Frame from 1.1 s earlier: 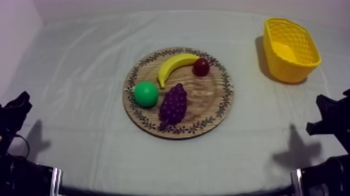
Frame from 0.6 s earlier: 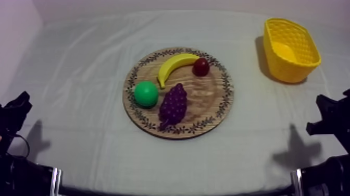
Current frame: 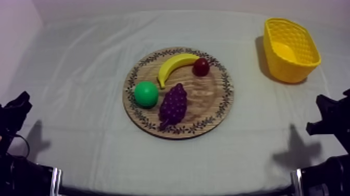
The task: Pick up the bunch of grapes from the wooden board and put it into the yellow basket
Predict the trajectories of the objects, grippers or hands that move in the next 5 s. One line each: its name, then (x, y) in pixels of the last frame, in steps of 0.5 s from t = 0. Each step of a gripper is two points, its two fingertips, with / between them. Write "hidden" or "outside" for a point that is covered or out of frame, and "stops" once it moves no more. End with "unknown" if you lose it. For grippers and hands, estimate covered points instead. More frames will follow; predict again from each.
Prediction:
purple grape bunch: (173, 106) (173, 106) (173, 106) (173, 106) (173, 106) (173, 106) (173, 106) (175, 107) (181, 108) (198, 82) (239, 56)
robot's right gripper: (325, 103)/(325, 103) (328, 90)/(329, 90) (324, 38)/(324, 38) (268, 17)/(269, 17) (221, 40)/(221, 40) (190, 63)/(222, 55) (179, 83)/(213, 72) (174, 100)/(205, 87) (179, 103)/(202, 92) (194, 77)/(217, 68) (251, 17)/(274, 18)

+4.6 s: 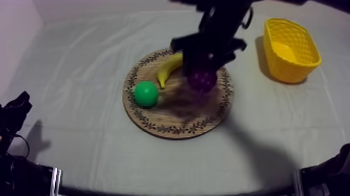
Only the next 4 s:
purple grape bunch: (202, 76) (248, 50) (295, 25) (291, 36) (288, 48) (285, 57) stops
robot's right gripper: (202, 62)/(226, 54) (262, 15)/(284, 17) (288, 27)/(312, 33) (301, 28)/(329, 35) (328, 26)/outside outside (324, 90)/(324, 90) (318, 102)/(318, 102) (318, 102)/(318, 102)

